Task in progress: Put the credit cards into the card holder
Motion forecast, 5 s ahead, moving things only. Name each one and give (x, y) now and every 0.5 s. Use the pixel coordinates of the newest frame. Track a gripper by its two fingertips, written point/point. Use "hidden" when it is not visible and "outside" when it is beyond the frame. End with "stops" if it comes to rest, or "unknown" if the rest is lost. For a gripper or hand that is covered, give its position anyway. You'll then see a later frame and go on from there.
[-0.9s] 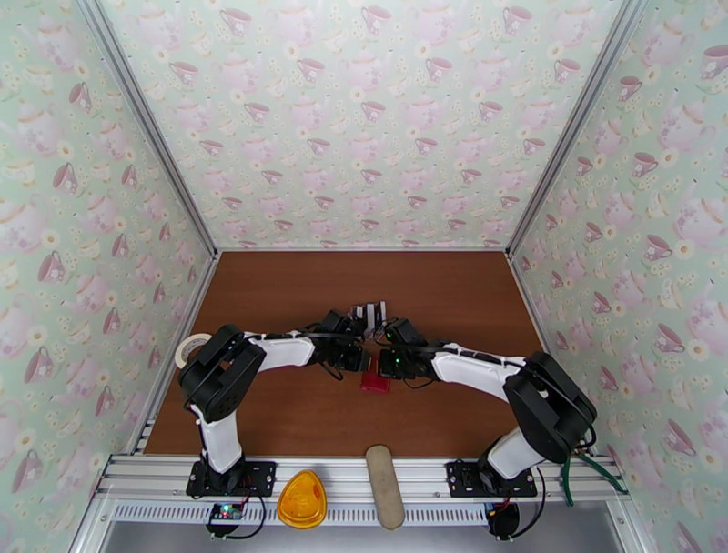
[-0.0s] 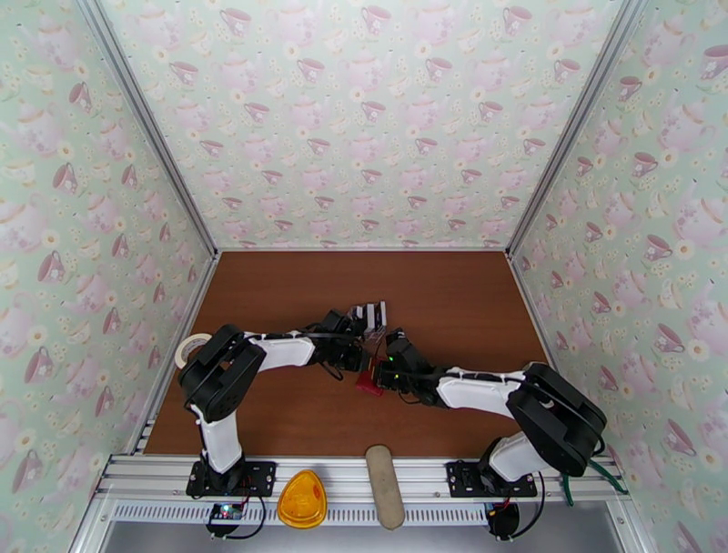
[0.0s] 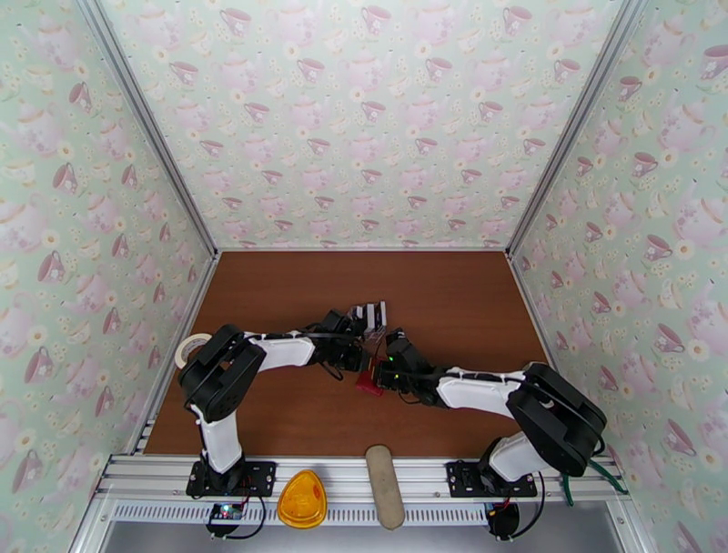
left gripper: (371, 366)/(371, 362) (370, 366)/(370, 362) (367, 369)/(367, 364) (361, 375)/(361, 370) (344, 370)/(344, 365) (332, 360)/(332, 355) (323, 349)/(322, 344) (306, 335)/(303, 330) (288, 320)/(285, 316) (276, 311)/(269, 308) (275, 311)/(253, 308)
right gripper: (372, 375)/(377, 361) (367, 374)/(370, 364) (376, 366)/(378, 360) (378, 366)/(380, 361) (372, 366)/(373, 361) (376, 357)/(378, 352) (386, 346)/(388, 341) (408, 331)/(411, 327) (429, 316)/(433, 312) (444, 306)/(452, 303) (447, 305)/(469, 304)

